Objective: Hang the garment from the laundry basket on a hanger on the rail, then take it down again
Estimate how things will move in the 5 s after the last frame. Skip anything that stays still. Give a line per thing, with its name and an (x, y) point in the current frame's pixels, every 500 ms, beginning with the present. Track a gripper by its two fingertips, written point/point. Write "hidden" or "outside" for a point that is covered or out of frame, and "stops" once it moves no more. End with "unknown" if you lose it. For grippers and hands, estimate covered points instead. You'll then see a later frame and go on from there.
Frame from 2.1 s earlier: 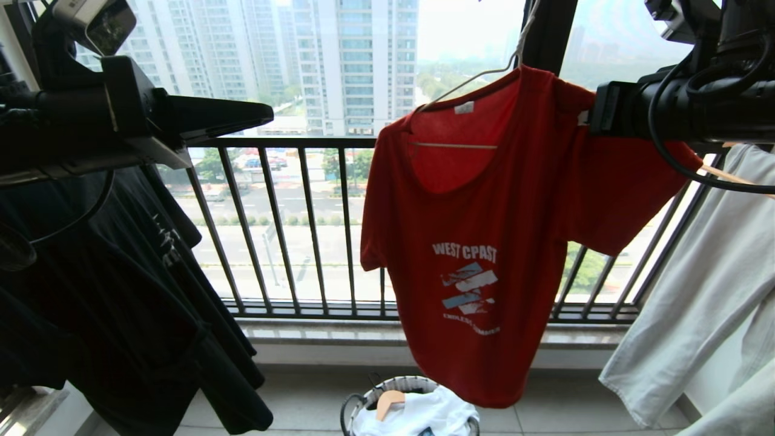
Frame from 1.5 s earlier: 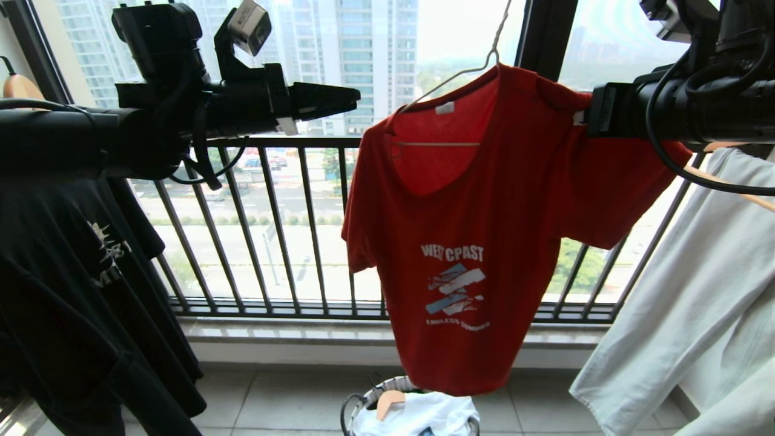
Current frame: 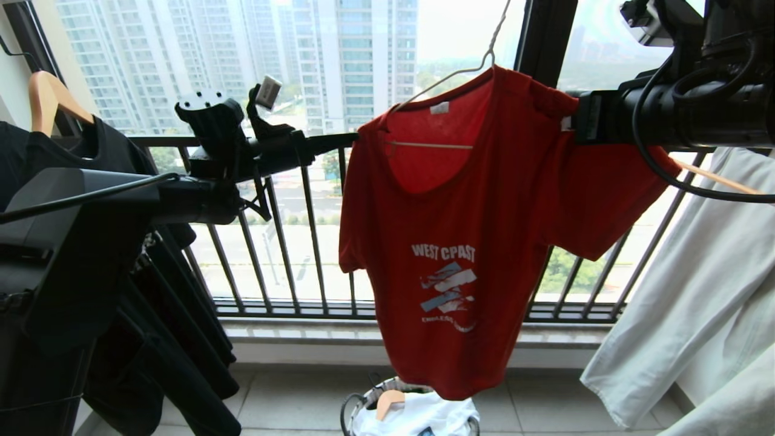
red printed T-shirt: (477, 211) (477, 209) (477, 212) (477, 215) (473, 214) (464, 216) (456, 218) (455, 216) (462, 212) (467, 213) (460, 212)
robot's left gripper: (346, 134)/(358, 132) (360, 134)/(371, 135) (364, 127)/(370, 129) (368, 138)/(363, 139) (365, 142)/(355, 140) (361, 140)/(343, 139) (356, 137)/(347, 137) (352, 135)/(351, 135) (349, 133)/(348, 133) (347, 125)/(346, 125) (346, 118)/(345, 118)
robot's right gripper: (564, 129)/(565, 128) (564, 129)/(565, 129) (561, 129)/(563, 129) (562, 124)/(564, 124) (560, 123)/(562, 123) (559, 119)/(560, 119) (558, 118)/(560, 118) (564, 120)/(565, 120) (599, 118)/(601, 118) (617, 128)/(618, 128) (609, 125)/(612, 125)

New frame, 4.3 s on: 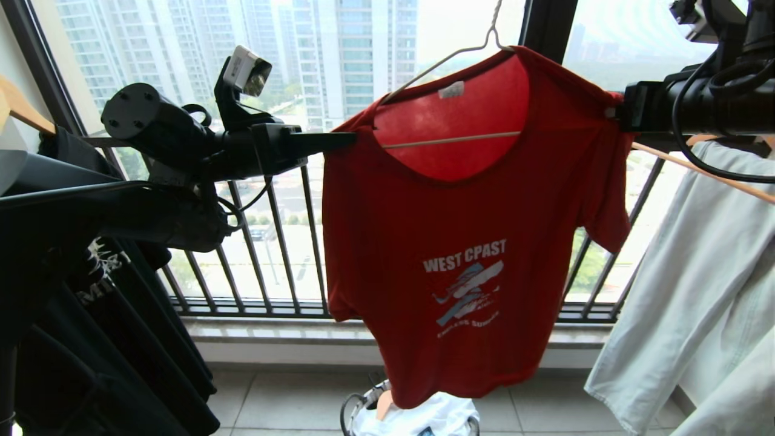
red printed T-shirt: (469, 210) (463, 215) (457, 215) (454, 228) (466, 228) (475, 227) (471, 227) (473, 228) (479, 237) (477, 237) (459, 225)
white wire hanger: (490, 97) (494, 99) (494, 99) (496, 105) (505, 106) (511, 105) (505, 106) (503, 111) (500, 118) (489, 119) (468, 113)
robot's left gripper: (348, 129)/(347, 129) (347, 122)/(346, 122) (347, 117)/(346, 117) (346, 113)/(345, 113) (347, 116)/(346, 116) (347, 119)/(346, 118) (348, 123)/(347, 122) (350, 127)/(348, 126) (352, 129)/(343, 125) (331, 151)/(320, 147) (281, 180)/(276, 175)
robot's right gripper: (615, 119)/(616, 119) (615, 127)/(616, 127) (596, 124)/(621, 124) (575, 156)/(620, 156) (593, 133)/(642, 146) (637, 125)/(684, 146) (679, 140)/(715, 160) (692, 162)/(709, 170) (702, 164)/(703, 164) (703, 163)/(703, 163) (693, 171)/(693, 171)

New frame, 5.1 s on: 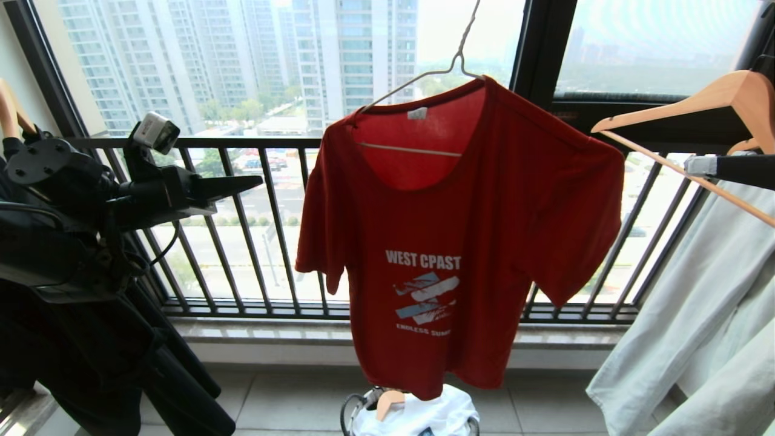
red printed T-shirt: (454, 222) (471, 228) (511, 247) (505, 257) (457, 249) (437, 237) (438, 230) (437, 229) (447, 242) (451, 252) (446, 264)
white wire hanger: (463, 111) (471, 114) (492, 118) (494, 119) (470, 119) (456, 119) (452, 116) (453, 115) (471, 117) (479, 119) (470, 120)
robot's left gripper: (260, 178)/(259, 177) (228, 157)/(227, 156) (225, 153)/(224, 152) (226, 155)/(225, 154) (229, 160)/(229, 159) (271, 186)/(270, 185) (333, 176)/(333, 175) (341, 192)/(340, 192) (326, 188)/(326, 187) (319, 188)/(319, 188) (314, 199)/(314, 199)
robot's right gripper: (685, 170)/(686, 170) (625, 129)/(626, 129) (575, 131)/(577, 131) (605, 148)/(607, 148) (618, 209)/(619, 208) (611, 211)/(612, 211) (601, 186)/(603, 185) (595, 176)/(596, 175) (547, 175)/(548, 175) (535, 200)/(536, 200) (536, 198)/(537, 198)

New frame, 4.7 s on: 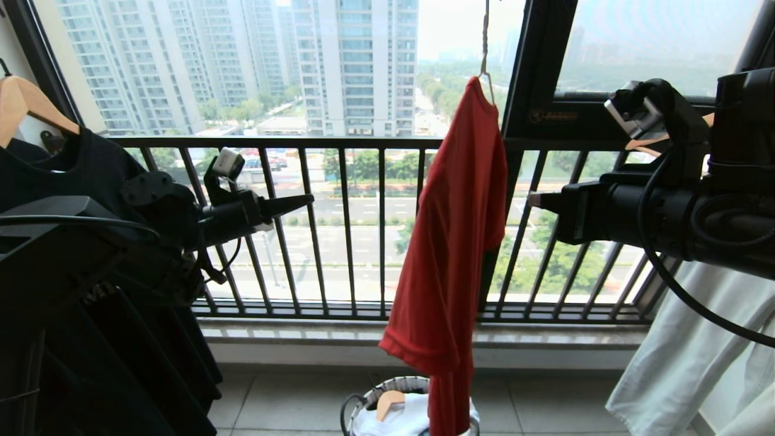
red printed T-shirt: (447, 254) (446, 273) (450, 276) (471, 255) (499, 252) (517, 263) (485, 266) (469, 268) (476, 264) (489, 257) (505, 257)
white wire hanger: (473, 119) (467, 121) (457, 119) (468, 120) (487, 121) (497, 122) (478, 121) (465, 121) (465, 120) (478, 121) (491, 122)
robot's left gripper: (312, 195)/(312, 195) (317, 192)/(317, 192) (305, 159)/(305, 158) (321, 186)/(322, 186) (308, 204)/(310, 204) (328, 211)/(330, 211) (400, 217)/(402, 217) (461, 226)/(463, 226) (466, 231)/(468, 231) stops
robot's right gripper: (532, 201)/(533, 201) (542, 192)/(543, 192) (538, 193)/(540, 192) (520, 179)/(522, 179) (540, 208)/(541, 208) (557, 199)/(559, 199) (590, 197)/(592, 197) (639, 179)/(640, 179) (643, 185)/(645, 184) (616, 251)/(648, 227) (575, 254)/(627, 215)

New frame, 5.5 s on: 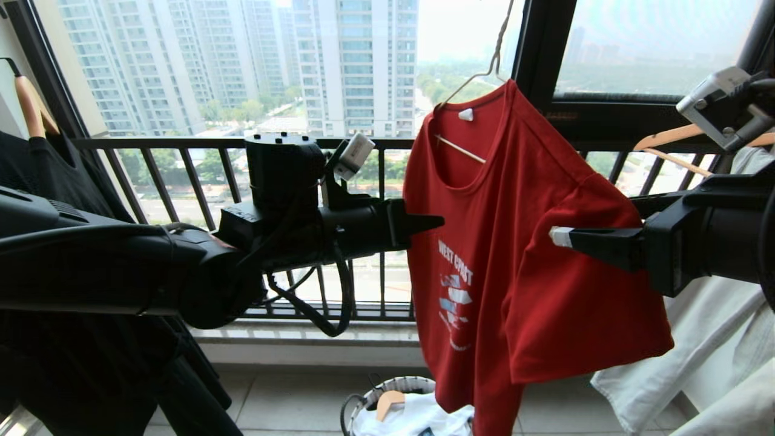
red printed T-shirt: (521, 257) (528, 258) (527, 264) (527, 260) (523, 258) (513, 258) (487, 243) (471, 223) (523, 239) (566, 253) (523, 240)
white wire hanger: (503, 122) (503, 123) (516, 131) (527, 133) (530, 134) (502, 128) (468, 118) (460, 114) (507, 118) (549, 122) (534, 122)
robot's left gripper: (442, 217)/(444, 217) (433, 204)/(434, 203) (430, 203)/(432, 203) (429, 202)/(431, 202) (429, 201)/(430, 201) (428, 201)/(430, 201) (428, 201)/(429, 200) (428, 203)/(430, 202) (438, 214)/(440, 214) (456, 221)/(457, 221) (453, 217)/(455, 217)
robot's right gripper: (554, 237)/(598, 210) (585, 221)/(588, 219) (602, 263)/(606, 261) (597, 278)/(601, 276) (592, 294)/(595, 292) (587, 259)/(610, 244) (584, 255)/(618, 234) (557, 235)/(558, 235) (574, 166)/(576, 165) (569, 157)/(571, 156) (578, 142)/(579, 141)

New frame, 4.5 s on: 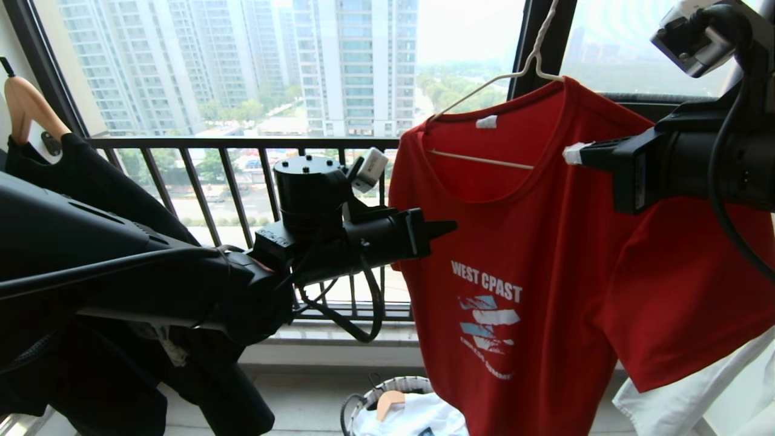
red printed T-shirt: (569, 254) (526, 241) (521, 233) (525, 220) (512, 213) (484, 222) (495, 234) (542, 225) (485, 236) (480, 235) (510, 248)
white wire hanger: (550, 122) (535, 122) (524, 114) (522, 109) (515, 109) (503, 114) (507, 116) (530, 110) (486, 117) (478, 115) (492, 117)
robot's left gripper: (456, 221)/(458, 221) (453, 217)/(455, 217) (452, 216)/(454, 216) (451, 215)/(452, 214) (448, 215)/(449, 214) (440, 209)/(442, 209) (440, 193)/(441, 192) (445, 186)/(447, 186) (464, 204)/(465, 203) (464, 198)/(466, 198) (474, 181)/(476, 180)
robot's right gripper: (568, 158)/(570, 157) (578, 144)/(579, 143) (541, 133)/(578, 118) (529, 128)/(586, 105) (542, 138)/(609, 112) (551, 147)/(619, 120) (568, 136)/(640, 112) (654, 84)/(727, 92) (704, 101)/(762, 117) (622, 132)/(623, 132) (590, 145)/(591, 146)

